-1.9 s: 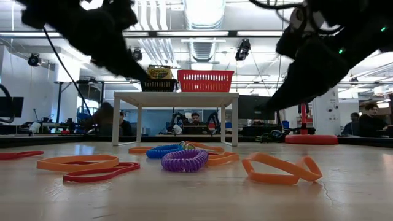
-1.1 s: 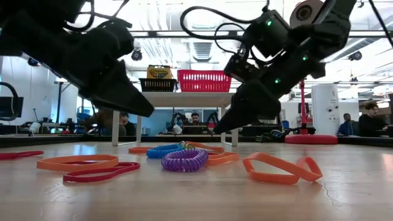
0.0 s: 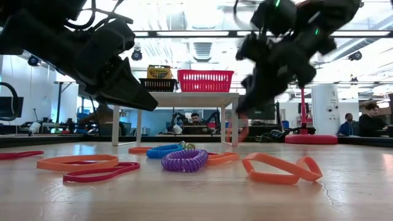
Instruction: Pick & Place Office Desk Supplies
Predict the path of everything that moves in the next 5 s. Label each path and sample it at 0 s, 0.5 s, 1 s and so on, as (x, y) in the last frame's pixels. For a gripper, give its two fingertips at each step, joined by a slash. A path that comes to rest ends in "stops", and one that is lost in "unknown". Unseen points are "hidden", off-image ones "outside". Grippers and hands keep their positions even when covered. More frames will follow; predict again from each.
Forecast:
orange rubber band: (143, 150) (143, 150) (143, 150) (143, 150) (143, 150) (143, 150) (143, 150) (161, 133) (212, 26) (194, 76) hidden
robot's left gripper: (154, 108)/(156, 105) (156, 105)/(158, 102) (156, 105)/(158, 102) (156, 106)/(158, 103) (156, 104)/(159, 101) (137, 142)/(142, 142) (138, 153)/(140, 154) (162, 118)/(162, 118) (207, 31)/(207, 31) (191, 66)/(192, 66) (191, 64)/(198, 61)
robot's right gripper: (236, 111)/(236, 111) (217, 39)/(217, 39) (208, 65)/(208, 65) (215, 55)/(217, 57) (258, 13)/(249, 22) (260, 35)/(254, 43) (250, 41)/(245, 49) (249, 48)/(244, 54) (259, 54)/(255, 60) (257, 55)/(253, 60) (255, 56)/(252, 60)

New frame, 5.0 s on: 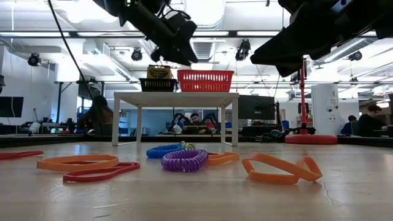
thin dark red rubber band: hidden hidden hidden hidden hidden (168, 130) (208, 50) (202, 55) hidden hidden hidden
robot's left gripper: (191, 64)/(198, 61) (194, 42)/(198, 37) (171, 88)/(174, 85) (163, 130)/(166, 132) (165, 151)/(167, 153) (171, 129)/(171, 129) (214, 28)/(214, 28) (207, 43)/(207, 43) (199, 64)/(202, 62) (191, 63)/(195, 61) (205, 21)/(208, 14)

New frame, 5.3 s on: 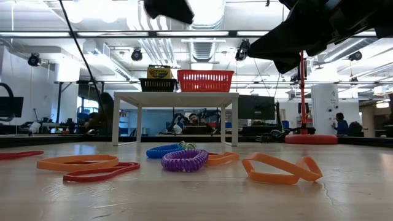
green coil keychain: (187, 147) (187, 147) (187, 147) (187, 147) (199, 128) (217, 99) hidden hidden hidden hidden hidden
robot's left gripper: (191, 24)/(192, 19) (151, 104)/(153, 102) (143, 121)/(146, 116) (144, 120)/(146, 115) (144, 121)/(146, 115) (144, 119)/(147, 114) stops
robot's right gripper: (251, 50)/(249, 54) (236, 69)/(235, 72) (190, 121)/(192, 122) (181, 151)/(181, 147) (210, 143)/(210, 143) (209, 38)/(209, 38) (205, 49)/(205, 50) (210, 80)/(211, 81) (213, 49)/(216, 54) (237, 20)/(235, 26) (220, 96)/(220, 99)

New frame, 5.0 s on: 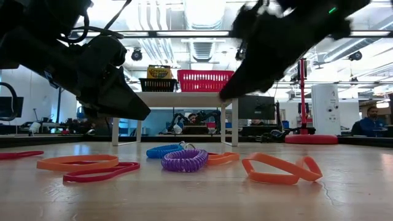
blue coil keychain: (165, 151) (165, 151) (175, 138) (190, 105) (204, 66) hidden hidden hidden hidden hidden hidden
orange rubber band: (220, 158) (220, 158) (220, 158) (220, 158) (220, 158) (220, 158) (220, 158) (220, 158) (220, 158) (220, 158) (242, 154)
robot's right gripper: (220, 96)/(220, 99) (182, 140)/(185, 141) (180, 143)/(180, 143) (197, 82)/(197, 82) (209, 30)/(209, 30) (217, 62)/(217, 62) (217, 78)/(218, 78) (225, 31)/(226, 35) (253, 39)/(251, 42) (246, 133)/(235, 133) (248, 159)/(235, 158)

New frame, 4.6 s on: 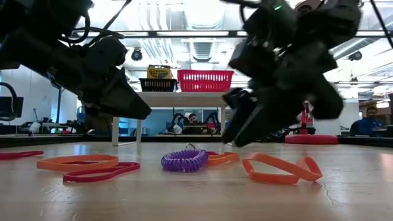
orange rubber band: (220, 158) (247, 153) (245, 155) (243, 158) (242, 159) (242, 159) (243, 159) (243, 159) (243, 159) (210, 60) (214, 51)
robot's right gripper: (235, 142)/(223, 140) (250, 158)/(242, 157) (247, 74)/(247, 74) (241, 89)/(236, 91) (254, 159)/(229, 156) (257, 142)/(257, 142) (228, 54)/(228, 54) (241, 141)/(235, 144) (236, 155)/(235, 155) (213, 54)/(213, 54) (215, 49)/(215, 49)

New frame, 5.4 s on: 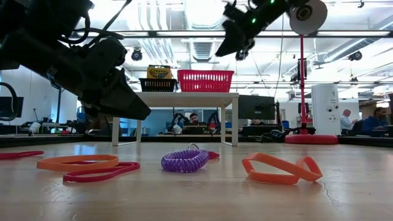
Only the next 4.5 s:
red rubber band: (207, 155) (207, 155) (207, 155) (207, 155) (207, 155) (205, 155) (211, 154) (234, 98) (245, 33) (218, 13)
robot's right gripper: (216, 55)/(218, 56) (237, 31)/(236, 36) (226, 75)/(220, 82) (215, 135)/(205, 135) (213, 135)/(206, 134) (211, 138)/(203, 136) (218, 156)/(216, 156) (255, 104)/(255, 104) (251, 11)/(251, 12) outside

